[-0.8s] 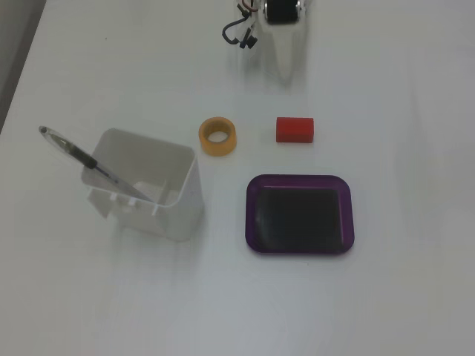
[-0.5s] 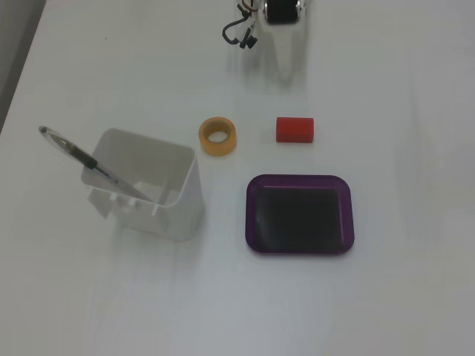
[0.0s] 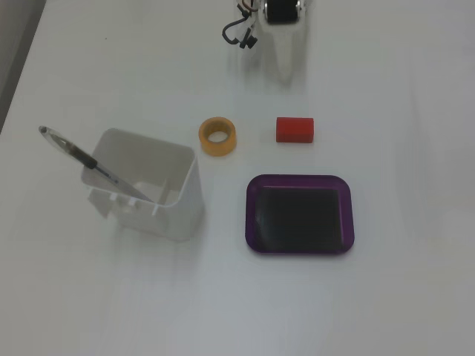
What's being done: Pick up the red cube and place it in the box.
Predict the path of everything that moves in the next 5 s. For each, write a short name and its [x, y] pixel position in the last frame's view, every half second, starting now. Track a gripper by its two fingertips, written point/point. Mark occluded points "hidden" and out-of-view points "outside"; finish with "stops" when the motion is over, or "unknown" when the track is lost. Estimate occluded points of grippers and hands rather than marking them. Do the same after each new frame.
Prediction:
red block: [295, 130] [295, 130] [295, 130] [295, 130] [295, 129] [294, 126] [322, 106] [335, 121] [335, 163] [334, 205] [327, 203]
gripper: [284, 70]/[284, 71] [286, 69]/[286, 70] [288, 62]/[288, 62] [303, 99]/[304, 115] [305, 121]/[305, 142] [298, 124]/[298, 134] [302, 114]/[302, 118] [377, 87]/[380, 90] [387, 169]/[390, 173] [345, 202]/[347, 206] [336, 199]/[338, 204]

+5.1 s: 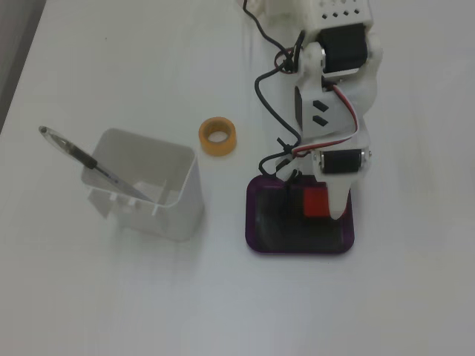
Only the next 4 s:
gripper: [337, 199]/[338, 203] [338, 199]/[341, 207] [344, 179]/[349, 191] [337, 106]/[340, 113] [307, 46]/[308, 57] [278, 62]/[277, 67] [276, 73]/[275, 78] [276, 72]/[276, 72] [276, 72]/[276, 72]

